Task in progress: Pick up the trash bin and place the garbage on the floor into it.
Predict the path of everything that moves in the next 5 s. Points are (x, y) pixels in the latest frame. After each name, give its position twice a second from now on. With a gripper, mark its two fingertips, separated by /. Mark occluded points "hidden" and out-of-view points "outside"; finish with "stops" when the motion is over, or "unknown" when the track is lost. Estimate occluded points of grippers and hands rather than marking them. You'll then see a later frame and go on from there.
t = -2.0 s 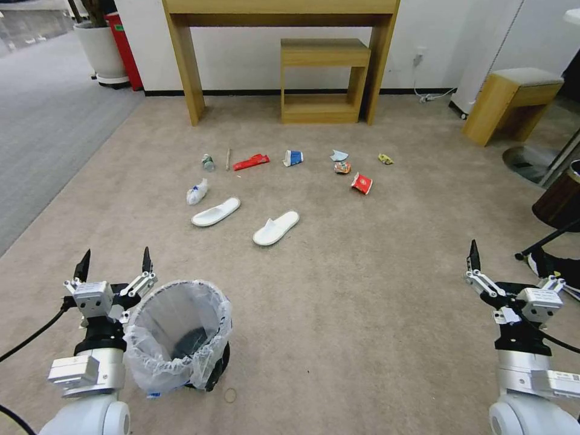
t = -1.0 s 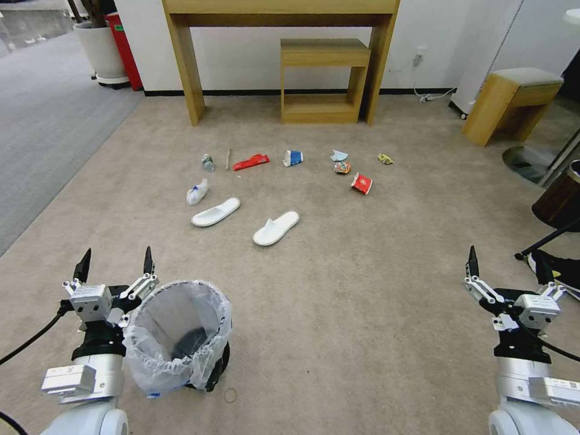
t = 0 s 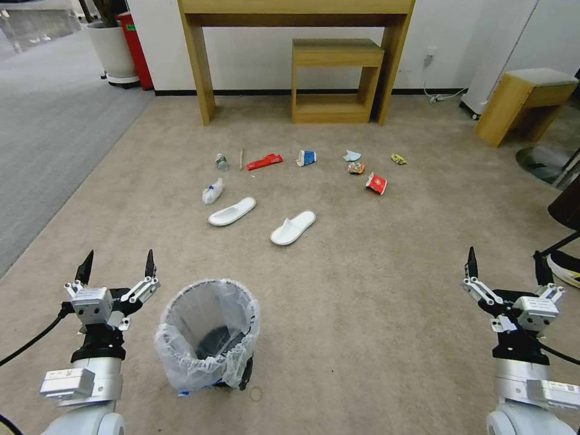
trash bin with white liner: (208, 336) (210, 336) (212, 336) (213, 336) (213, 336) (213, 336) (210, 337) (196, 343) (165, 316) (148, 319) (149, 320)
robot's left gripper: (95, 257)/(154, 255) (104, 257)/(160, 254) (129, 283)/(175, 290) (135, 301)/(175, 296) (144, 320)/(183, 315) (147, 329)/(186, 325) (161, 330)/(179, 327) (157, 333)/(159, 332) (124, 299)/(125, 298) (100, 313)/(101, 312) (106, 312)/(107, 311)
robot's right gripper: (538, 255)/(472, 250) (539, 250)/(473, 246) (534, 244)/(470, 241) (521, 248)/(459, 245) (502, 250)/(445, 248) (500, 251)/(444, 249) (497, 252)/(441, 250) (498, 251)/(442, 249) (500, 252)/(443, 251) (496, 253)/(440, 252) (508, 256)/(449, 254)

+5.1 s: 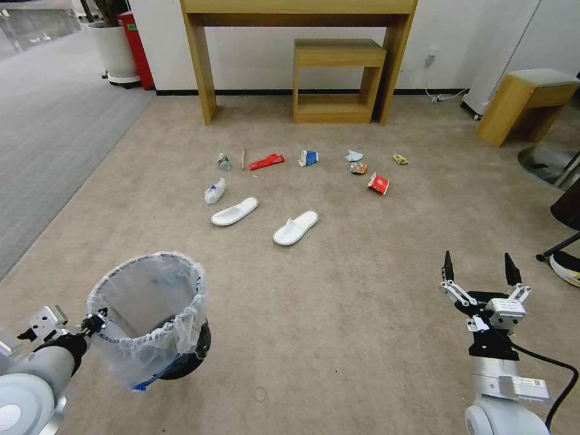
trash bin with white liner: (150, 320) (152, 319) (155, 318) (159, 319) (162, 319) (162, 319) (163, 319) (166, 320) (169, 321) (167, 321) (192, 323)
white slipper: (295, 228) (320, 242) (345, 256) (389, 289) (409, 339) (413, 361) (413, 360) (413, 360) (413, 360) (413, 360) (384, 289)
white slipper: (235, 212) (255, 224) (276, 236) (309, 264) (317, 306) (315, 325) stops
crumpled white plastic bag: (215, 191) (233, 201) (251, 212) (280, 235) (284, 270) (282, 286) stops
robot's left gripper: (104, 312)/(105, 311) (105, 312)/(106, 311) (112, 310)/(113, 309) (116, 310)/(117, 309) (118, 309)/(120, 308) (118, 309)/(119, 308) (120, 308)/(121, 307) (121, 308)/(122, 306) (125, 310)/(126, 309) (123, 310)/(124, 309) (129, 311)/(131, 311)
robot's right gripper: (506, 257)/(447, 255) (504, 255)/(445, 252) (508, 254)/(449, 251) (507, 253)/(448, 250) (507, 254)/(448, 250) (508, 259)/(450, 255) (464, 300)/(420, 293) (446, 352)/(409, 340) (430, 364)/(399, 351) (417, 362)/(404, 356) (420, 356)/(420, 355)

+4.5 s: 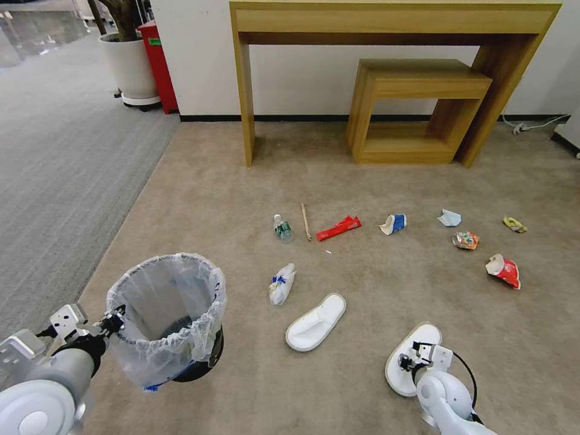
trash bin with white liner: (167, 321) (192, 323) (217, 325) (232, 326) (233, 325) (234, 324) (202, 314) (180, 310) (145, 319) (145, 320) (150, 321)
white slipper: (413, 360) (384, 289) (355, 219) (320, 199) (278, 255) (236, 311) (200, 313) (179, 309) (142, 317) (142, 316) (147, 316)
robot's left gripper: (123, 310)/(124, 309) (129, 311)/(131, 311) (165, 310)/(166, 309) (202, 315)/(203, 314) (198, 309)/(199, 308) (197, 305)/(198, 304) (163, 298)/(164, 298) (138, 296)/(140, 295) (95, 309)/(97, 308) (102, 306)/(104, 305) (105, 307)/(106, 306)
robot's right gripper: (417, 362)/(404, 356) (420, 356)/(420, 355) (388, 229)/(388, 229) (281, 216)/(281, 216) (231, 264)/(231, 264) (240, 256)/(228, 271) (337, 205)/(305, 215) (455, 243)/(413, 241) (471, 251)/(426, 247) (471, 250)/(426, 247) (462, 248)/(418, 247)

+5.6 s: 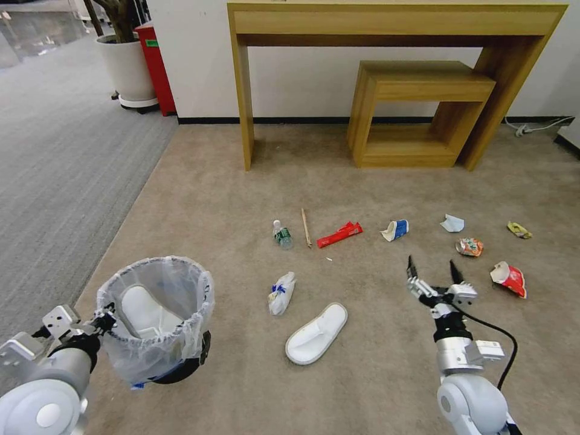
trash bin with white liner: (156, 322) (158, 322) (160, 323) (162, 324) (164, 324) (168, 324) (185, 324) (220, 324) (255, 324) (247, 322) (242, 322)
white slipper: (152, 317) (154, 318) (156, 318) (158, 319) (160, 319) (164, 319) (180, 321) (215, 320) (249, 320) (244, 315) (240, 314)
white slipper: (316, 334) (316, 334) (316, 334) (316, 334) (313, 333) (313, 321) (313, 270) (276, 251) (238, 233) (243, 242) (247, 249)
robot's left gripper: (114, 307)/(115, 306) (115, 308)/(116, 307) (116, 307)/(117, 306) (118, 308)/(120, 307) (119, 307)/(121, 306) (122, 308)/(123, 307) (146, 310)/(148, 310) (192, 306)/(193, 306) (218, 301)/(219, 301) (207, 301)/(208, 300) (203, 301)/(204, 300)
robot's right gripper: (447, 267)/(407, 263) (382, 325)/(352, 312) (339, 334)/(313, 319) (329, 335)/(307, 321) (319, 329)/(311, 324) (321, 329)/(320, 329) (331, 250)/(331, 250) (306, 215)/(306, 215) (254, 245)/(254, 246) (258, 259)/(257, 259) (263, 262)/(262, 264)

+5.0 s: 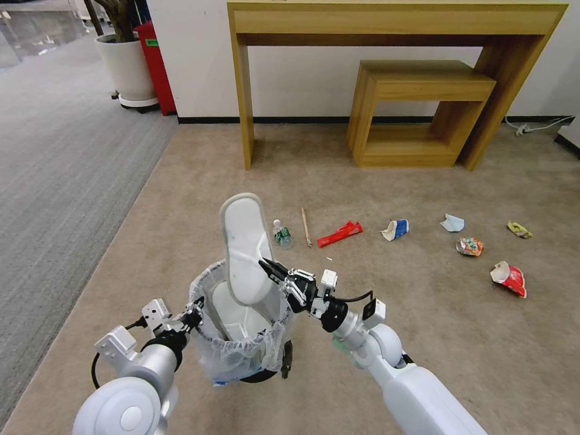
trash bin with white liner: (242, 322) (233, 315) (180, 304) (145, 300) (134, 298) (134, 299) (138, 300) (147, 303) (147, 308) (154, 310) (152, 310)
white slipper: (240, 314) (223, 307) (168, 300) (133, 298) (122, 296) (122, 296) (127, 297) (135, 299) (135, 303) (141, 305) (141, 306)
white slipper: (247, 249) (233, 299) (183, 296) (150, 291) (140, 289) (140, 289) (145, 290) (154, 293) (152, 297) (158, 300) (157, 300)
crumpled white plastic bag: hidden (281, 294) (281, 294) (281, 294) (278, 298) (271, 330) (266, 358) stops
robot's left gripper: (203, 301)/(204, 300) (192, 297)/(193, 297) (132, 293)/(133, 292) (96, 289)/(97, 288) (84, 286)/(85, 285) (86, 286)/(87, 285) (88, 287)/(89, 286) (101, 288)/(102, 287) (99, 293)/(100, 292) (107, 293)/(108, 292) (105, 293)/(106, 292)
robot's right gripper: (263, 262)/(262, 264) (284, 254)/(271, 274) (418, 213)/(380, 219) (449, 243)/(408, 244) (439, 245)/(400, 246) (439, 246)/(401, 246) (424, 258)/(389, 254) (366, 318)/(337, 309) (307, 350)/(278, 346) (290, 349)/(263, 347) (283, 350)/(257, 349)

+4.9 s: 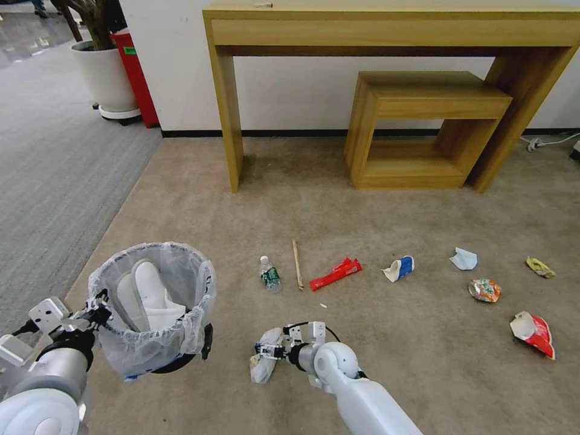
trash bin with white liner: (152, 310) (153, 311) (160, 312) (181, 316) (197, 315) (212, 313) (227, 310) (169, 303) (121, 298) (116, 300) (122, 299)
white slipper: (140, 305) (141, 306) (148, 307) (170, 313) (185, 312) (198, 309) (212, 306) (157, 301) (111, 297) (106, 298) (111, 297)
white slipper: (157, 300) (158, 301) (165, 302) (186, 307) (200, 306) (213, 304) (226, 302) (171, 295) (126, 290) stops
crumpled white plastic bag: (266, 355) (269, 355) (277, 334) (282, 253) (275, 255) (265, 278) (255, 302) (202, 292) (158, 285) (153, 285) (158, 285)
robot's left gripper: (105, 294)/(106, 293) (105, 295)/(106, 294) (112, 295)/(113, 294) (133, 301)/(134, 300) (183, 293)/(184, 292) (185, 291)/(186, 290) (183, 288)/(184, 287) (126, 283)/(127, 282) (70, 289)/(71, 288) (63, 291)/(64, 289) (79, 290)/(80, 289)
robot's right gripper: (284, 350)/(257, 348) (280, 351)/(264, 351) (280, 345)/(280, 345) (283, 252)/(283, 252) (256, 246)/(256, 247) (255, 253)/(246, 262) (266, 253)/(246, 275) (370, 210)/(335, 215) (457, 229)/(415, 229) (453, 234)/(411, 234) (451, 232)/(410, 233)

